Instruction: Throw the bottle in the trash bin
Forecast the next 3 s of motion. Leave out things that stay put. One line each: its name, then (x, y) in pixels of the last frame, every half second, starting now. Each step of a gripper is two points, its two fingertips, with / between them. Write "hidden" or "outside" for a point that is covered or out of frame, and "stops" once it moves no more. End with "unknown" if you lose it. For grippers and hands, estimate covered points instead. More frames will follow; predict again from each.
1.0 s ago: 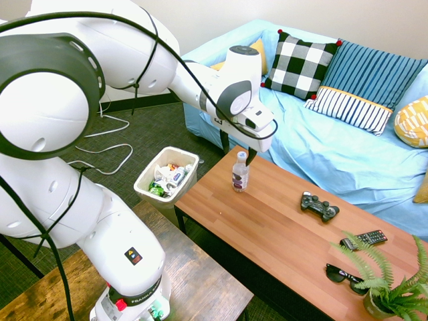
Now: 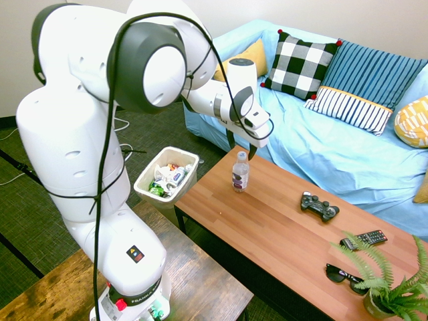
clear plastic bottle: (241, 173) (241, 173) (241, 173) (241, 173) (239, 160) (193, 128) (170, 135)
gripper: (251, 159)/(235, 148) (250, 168)/(235, 158) (251, 169)/(237, 158) (248, 166)/(238, 158) (244, 153)/(239, 149) (188, 114)/(182, 112) (168, 123)/(163, 122)

